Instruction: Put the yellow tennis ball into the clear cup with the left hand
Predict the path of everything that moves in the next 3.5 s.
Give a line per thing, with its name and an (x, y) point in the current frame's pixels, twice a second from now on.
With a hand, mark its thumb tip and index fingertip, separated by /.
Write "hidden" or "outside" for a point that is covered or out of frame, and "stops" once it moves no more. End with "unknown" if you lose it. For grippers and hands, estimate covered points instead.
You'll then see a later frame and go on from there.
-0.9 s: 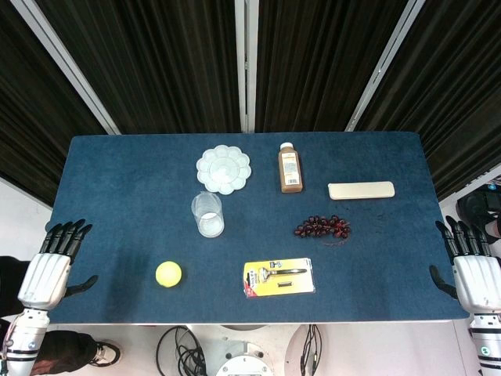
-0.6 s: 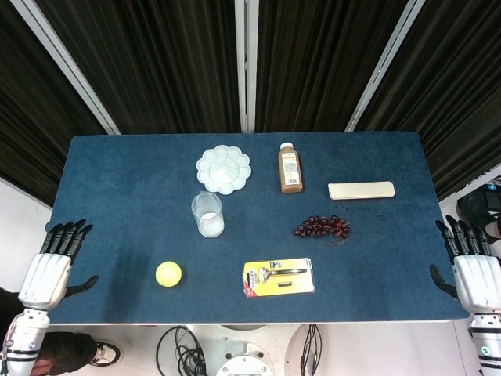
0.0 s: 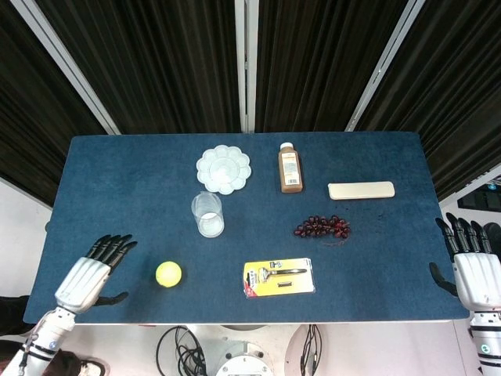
yellow tennis ball: (168, 274) (168, 274) (168, 274) (162, 251) (166, 220) (196, 204) (204, 207) (209, 223)
left robot hand: (128, 294)/(137, 243) (168, 301)/(187, 256) (170, 295)/(182, 262) (167, 267)/(174, 240) (174, 234)/(177, 209) (204, 219)/(207, 193) (207, 221)/(215, 172) (183, 222)/(192, 175)
right robot hand: (431, 263)/(437, 219) (438, 264)/(445, 219) (441, 264)/(449, 219) (440, 263)/(448, 218) (439, 261)/(447, 216) (440, 260)/(448, 215) (442, 260)/(450, 215) (444, 261)/(452, 216)

